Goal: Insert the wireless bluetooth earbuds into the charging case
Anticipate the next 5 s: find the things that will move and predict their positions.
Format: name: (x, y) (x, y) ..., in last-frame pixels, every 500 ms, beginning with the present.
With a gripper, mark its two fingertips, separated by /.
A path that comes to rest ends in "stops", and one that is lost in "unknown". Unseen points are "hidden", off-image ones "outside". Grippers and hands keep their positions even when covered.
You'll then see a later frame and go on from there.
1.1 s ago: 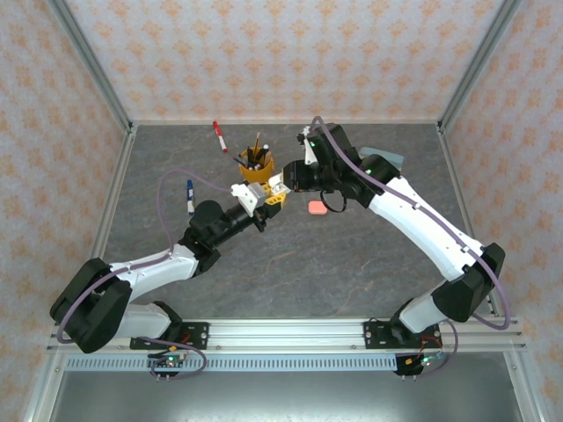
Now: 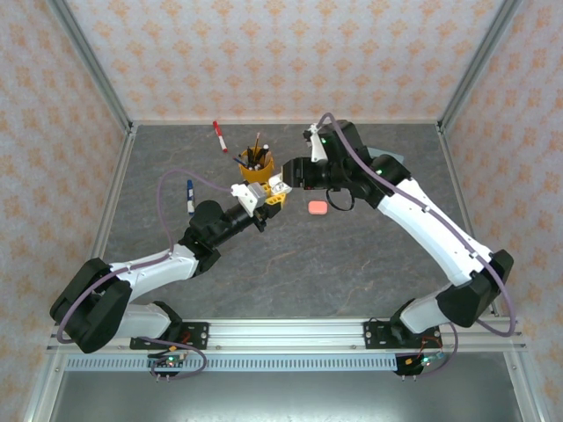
white charging case: (281, 184) (281, 184) (281, 184) (281, 184) (281, 184) (285, 185) (289, 187) (288, 205) (285, 223) (280, 225) (279, 225)
robot's left gripper: (280, 188)/(284, 193) (280, 188)/(284, 193) (280, 188)/(284, 193) (280, 188)/(284, 193) (281, 189)/(285, 194) (283, 187)/(287, 192) (287, 188)/(291, 193) (287, 209)/(292, 211) (284, 225)/(289, 226) (242, 210)/(269, 208) (157, 200)/(190, 188)
robot's right gripper: (285, 174)/(298, 174) (286, 176)/(289, 176) (284, 177)/(287, 177) (293, 174)/(297, 175) (295, 159)/(301, 159) (280, 163)/(286, 163) (309, 177)/(316, 178) (342, 194)/(350, 197) (346, 194)/(357, 198) (355, 183)/(387, 197) (401, 191)/(432, 208)

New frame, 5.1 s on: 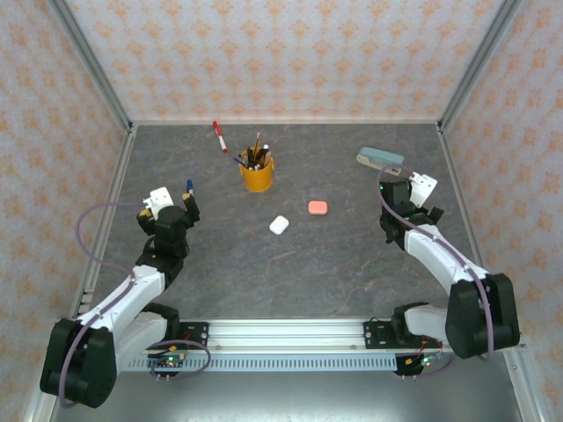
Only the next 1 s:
robot's left gripper: (150, 209)/(183, 197) (170, 205)/(202, 203) (171, 195)/(202, 193)
robot's right gripper: (405, 192)/(434, 208) (390, 195)/(420, 206) (385, 193)/(414, 202)

